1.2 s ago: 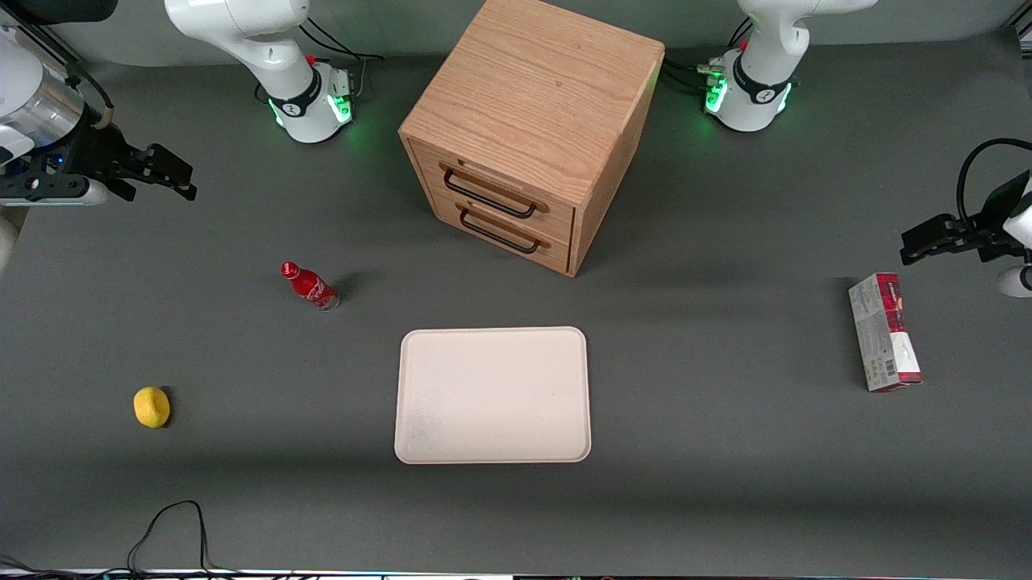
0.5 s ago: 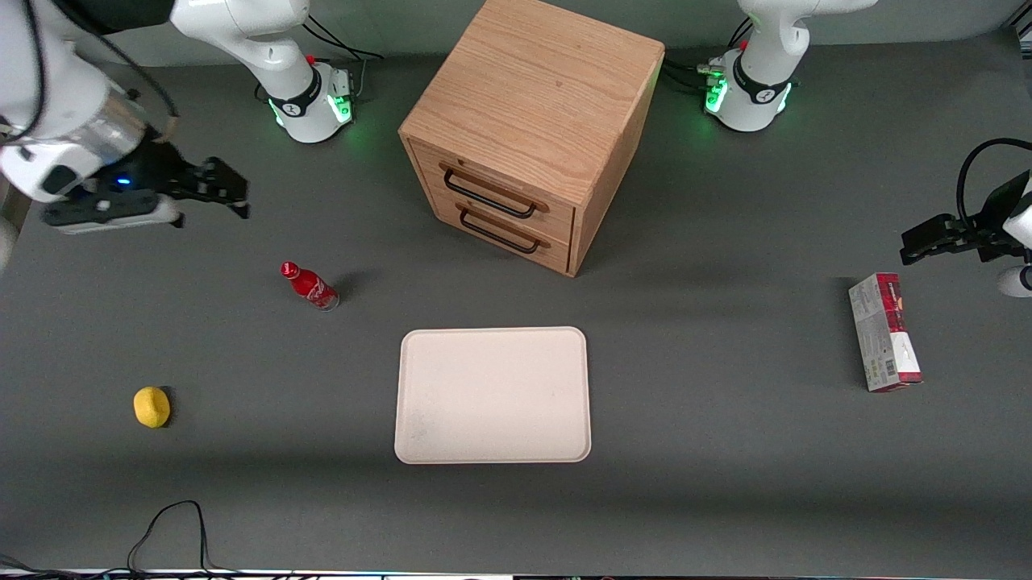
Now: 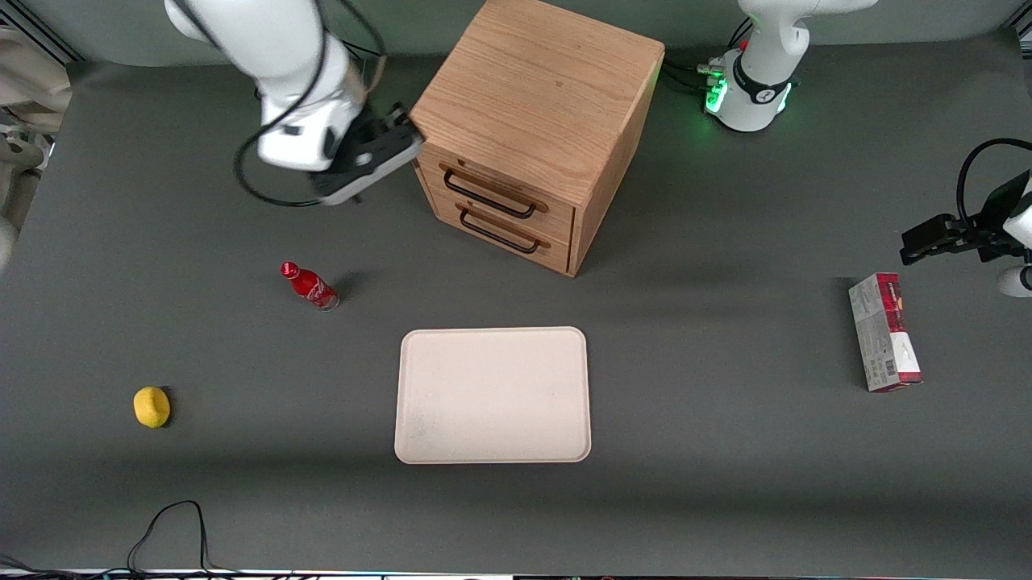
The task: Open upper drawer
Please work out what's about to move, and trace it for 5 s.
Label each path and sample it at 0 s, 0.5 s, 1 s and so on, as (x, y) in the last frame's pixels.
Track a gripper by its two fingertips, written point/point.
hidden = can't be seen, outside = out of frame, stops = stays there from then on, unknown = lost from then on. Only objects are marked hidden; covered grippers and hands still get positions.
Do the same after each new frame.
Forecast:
upper wooden drawer with black handle: (529, 122) (529, 122) (529, 122) (529, 122) (528, 125) (501, 174) (475, 221) (464, 239) (454, 257) stops
gripper: (369, 194)/(420, 160) (432, 197)/(460, 147) (455, 226)/(477, 177) (459, 237)/(480, 191) (463, 243)/(483, 198) (445, 277)/(467, 232) (393, 349)/(424, 306) (356, 378)/(392, 336) (280, 391)/(327, 351) (168, 350)/(222, 324) (124, 256)/(180, 254)

